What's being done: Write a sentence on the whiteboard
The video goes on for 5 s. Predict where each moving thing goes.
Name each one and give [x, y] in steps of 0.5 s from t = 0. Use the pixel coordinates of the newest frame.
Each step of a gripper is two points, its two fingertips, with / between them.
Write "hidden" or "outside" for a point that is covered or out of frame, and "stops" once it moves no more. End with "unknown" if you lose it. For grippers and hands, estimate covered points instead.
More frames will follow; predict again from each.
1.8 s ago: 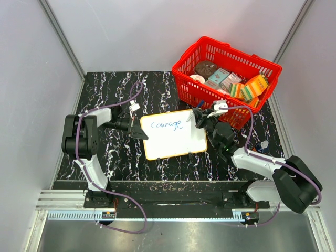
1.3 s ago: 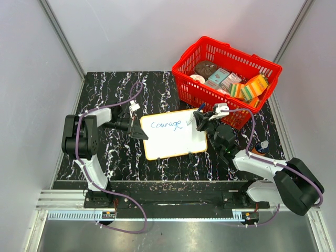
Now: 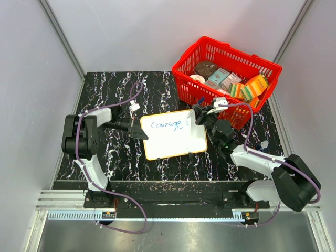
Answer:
marker with blue cap: [195, 108] [195, 108] [196, 109] [196, 110] [196, 111] [197, 112] [197, 114] [197, 112] [198, 111] [199, 111] [200, 114]
robot's right gripper: [195, 105]/[195, 105] [195, 105]/[195, 105] [199, 105]/[199, 105] [197, 108]/[197, 108] [197, 108]/[197, 108] [197, 110]/[197, 110] [197, 112]/[197, 112] [197, 110]/[197, 110] [198, 108]/[198, 108] [199, 108]/[199, 108] [200, 111]/[200, 111]

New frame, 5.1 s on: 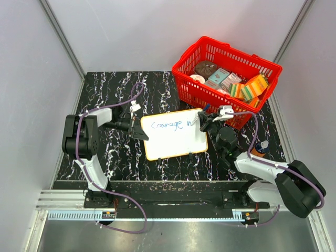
marker with blue cap: [201, 114] [202, 113] [189, 118] [171, 124] [155, 130] [155, 131] [156, 130] [158, 127] [157, 128] [157, 127] [164, 123]
robot's right gripper: [200, 112]/[200, 112] [202, 111]/[202, 111] [185, 116]/[185, 116] [159, 128]/[159, 128] [153, 129]/[153, 129] [153, 130]/[153, 130] [155, 129]/[155, 129] [157, 125]/[157, 125] [155, 126]/[155, 126] [155, 126]/[155, 126] [166, 115]/[166, 115]

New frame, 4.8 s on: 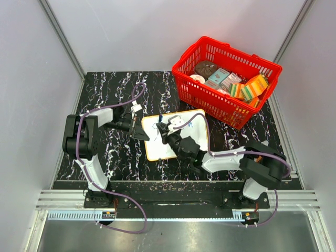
yellow-framed whiteboard: [175, 135] [175, 135] [175, 135] [175, 135] [175, 135] [175, 135] [175, 131] [170, 125] [168, 122] stops
marker with blue cap: [159, 125] [170, 121] [162, 134] [158, 141] [165, 135] [184, 122] [185, 119] [171, 120] [162, 121] [157, 121] [154, 122]
robot's left gripper: [150, 140]/[150, 140] [150, 140]/[150, 140] [150, 140]/[150, 140] [150, 140]/[150, 140] [150, 140]/[150, 140] [150, 140]/[150, 140] [151, 137]/[151, 137] [144, 131]/[145, 131] stops
robot's right gripper: [158, 123]/[158, 123] [169, 119]/[169, 119] [162, 132]/[162, 132] [156, 140]/[156, 139] [160, 131]/[160, 131] [188, 116]/[188, 116] [184, 119]/[184, 119] [174, 116]/[174, 116] [160, 119]/[160, 119] [155, 118]/[155, 118] [152, 121]/[152, 121]

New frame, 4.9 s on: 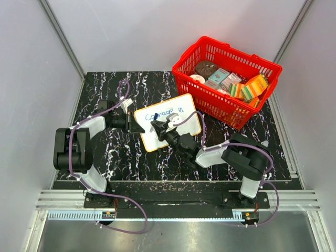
marker with blue cap: [154, 122] [154, 120] [154, 118] [153, 117] [152, 119] [155, 119] [157, 119] [156, 117] stops
robot's right gripper: [152, 121]/[152, 121] [150, 120]/[150, 120] [153, 117]/[153, 117] [151, 115]/[151, 115] [150, 118]/[150, 118] [153, 119]/[153, 119] [156, 118]/[156, 118] [155, 116]/[155, 116] stops

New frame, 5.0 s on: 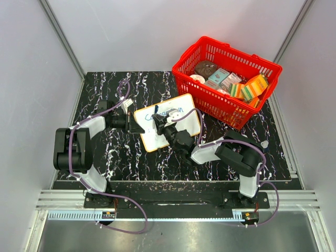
marker with blue cap: [155, 115] [156, 117] [157, 117] [159, 115] [162, 112] [164, 110] [163, 113] [162, 113] [164, 111] stops
robot's right gripper: [154, 114]/[154, 114] [155, 116]/[155, 116] [157, 117]/[157, 117] [159, 112]/[159, 112] [160, 111]/[160, 111] [163, 109]/[163, 109] [162, 111]/[162, 111] [161, 113]/[161, 113] [164, 110]/[164, 110] stops

